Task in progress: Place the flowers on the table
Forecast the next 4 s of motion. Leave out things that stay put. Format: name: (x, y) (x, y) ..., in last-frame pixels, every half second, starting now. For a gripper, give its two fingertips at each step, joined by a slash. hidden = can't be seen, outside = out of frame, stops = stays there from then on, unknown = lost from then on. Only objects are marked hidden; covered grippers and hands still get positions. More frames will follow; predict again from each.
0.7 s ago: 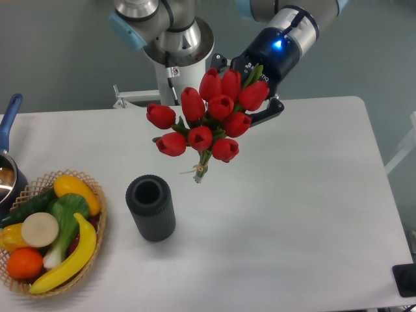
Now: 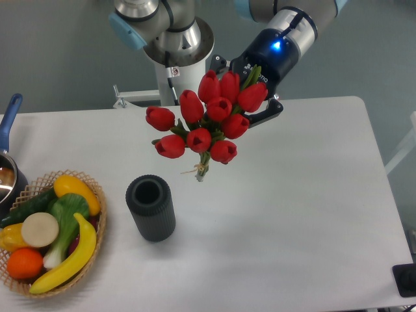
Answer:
red tulip bouquet: (206, 121) (216, 132) (225, 143) (237, 155) (244, 165) (247, 170) (253, 177) (258, 187) (263, 196)
gripper: (219, 136)/(202, 122) (219, 137)/(200, 123) (232, 149)/(214, 138) (257, 156)/(239, 149) (261, 160)/(244, 155) (265, 159)/(249, 155) (265, 163)/(251, 159) (272, 172)/(258, 168) (278, 180)/(257, 173)

